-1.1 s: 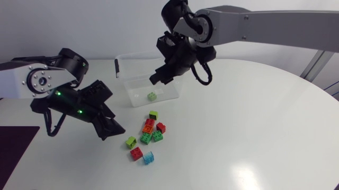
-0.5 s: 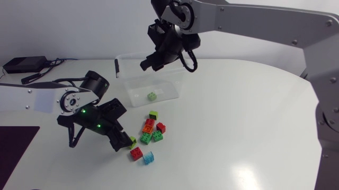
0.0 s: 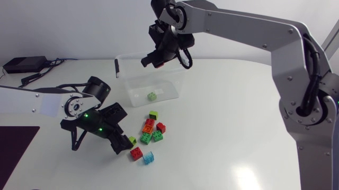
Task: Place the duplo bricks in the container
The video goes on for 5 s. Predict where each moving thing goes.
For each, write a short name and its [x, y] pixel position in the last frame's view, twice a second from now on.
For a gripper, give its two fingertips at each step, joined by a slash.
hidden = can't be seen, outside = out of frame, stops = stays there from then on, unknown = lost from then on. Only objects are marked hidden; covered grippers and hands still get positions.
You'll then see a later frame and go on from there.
red duplo brick: [159, 63] [154, 85] [154, 85] [154, 85] [154, 85] hidden hidden hidden hidden hidden [154, 85]
lime green duplo brick: [131, 142] [131, 141] [131, 139] [128, 130] [122, 92] [126, 73] [130, 63] [135, 76] [139, 98] stops
red duplo brick: [161, 128] [161, 128] [161, 128] [161, 128] hidden [161, 128] [161, 128] [161, 128] [163, 118] [165, 90] [166, 73]
robot's left gripper: [122, 136]/[132, 151] [123, 137]/[133, 152] [128, 141]/[135, 150] [130, 139]/[133, 143] [124, 97]/[127, 100] [126, 78]/[131, 79] [129, 66]/[133, 67] [124, 57]/[138, 61] [110, 61]/[130, 67] [114, 112]/[129, 126] [123, 138]/[135, 156]
robot's right gripper: [156, 66]/[162, 63] [154, 68]/[172, 60] [161, 87]/[181, 76] [159, 115]/[176, 102] [158, 132]/[174, 119] [155, 130]/[169, 119] [156, 131]/[169, 121] [158, 133]/[167, 125] [162, 126]/[166, 123] [165, 95]/[170, 92] [163, 62]/[168, 60]

